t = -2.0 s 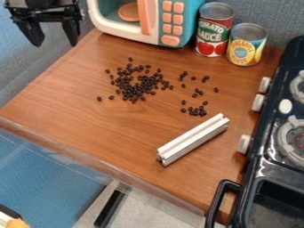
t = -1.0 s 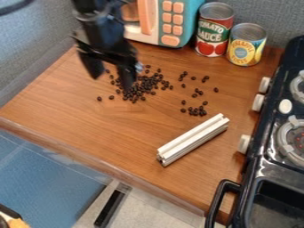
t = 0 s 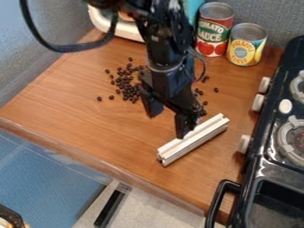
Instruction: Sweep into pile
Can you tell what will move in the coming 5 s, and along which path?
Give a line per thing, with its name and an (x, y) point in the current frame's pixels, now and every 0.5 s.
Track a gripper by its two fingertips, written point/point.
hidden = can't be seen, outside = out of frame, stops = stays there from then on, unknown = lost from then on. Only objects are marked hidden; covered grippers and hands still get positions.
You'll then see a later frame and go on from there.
silver aluminum bar: (193, 140) (193, 140) (193, 140) (193, 139) (196, 136) (202, 119) (200, 104) (184, 94) (161, 86) (139, 81) (119, 84)
dark coffee beans: (151, 87) (151, 87) (151, 87) (151, 87) (151, 87) (151, 87) (149, 85) (143, 84) (133, 82) (122, 82) (105, 87)
black robot gripper: (152, 117)/(181, 138) (155, 126)/(182, 147) (161, 138)/(187, 161) (172, 143)/(194, 164) (182, 136)/(195, 149) (187, 120)/(202, 132) (186, 106)/(202, 116) (171, 98)/(188, 104) (151, 92)/(167, 95) (131, 88)/(147, 87) (112, 92)/(130, 89)

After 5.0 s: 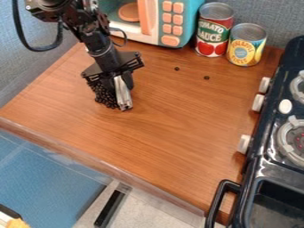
silver aluminum bar: (119, 84) (116, 87) (131, 83) (168, 83) (191, 88) (209, 90) (205, 85) (196, 77) (183, 72) (167, 73) (151, 73)
dark coffee beans: (105, 87) (100, 89) stops
black robot gripper: (112, 92)/(130, 89) (109, 97)/(127, 94) (123, 93)/(141, 91) (159, 91)/(177, 92) (181, 95)/(200, 98) (200, 98)/(218, 101) (197, 94)/(214, 94) (188, 87)/(205, 84) (177, 84)/(194, 79) (162, 85)/(178, 79) (147, 86)/(161, 79)

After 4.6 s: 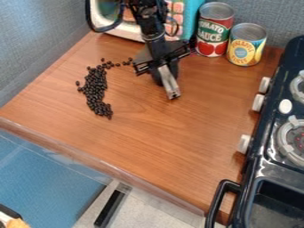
silver aluminum bar: (164, 73) (147, 73) (129, 72) (105, 74) (96, 68) (114, 58) (127, 51) (133, 56) (133, 60) (115, 64) (101, 68)
dark coffee beans: (98, 89) (98, 89) (97, 89) (92, 91) (88, 91) stops
black robot gripper: (159, 85)/(174, 79) (143, 86)/(158, 79) (125, 85)/(141, 78) (102, 87)/(118, 80) (94, 82)/(110, 75) (112, 71)/(127, 64) (126, 65)/(141, 58) (131, 69)/(146, 62) (130, 71)/(145, 65) (113, 77)/(128, 69) (99, 81)/(114, 73)

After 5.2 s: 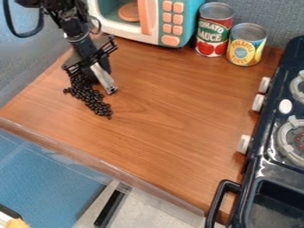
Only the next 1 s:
silver aluminum bar: (95, 70) (88, 72) (85, 74)
dark coffee beans: (87, 92) (85, 93) (82, 96)
black robot gripper: (94, 83)/(109, 74) (86, 85)/(101, 76) (83, 88)/(99, 79)

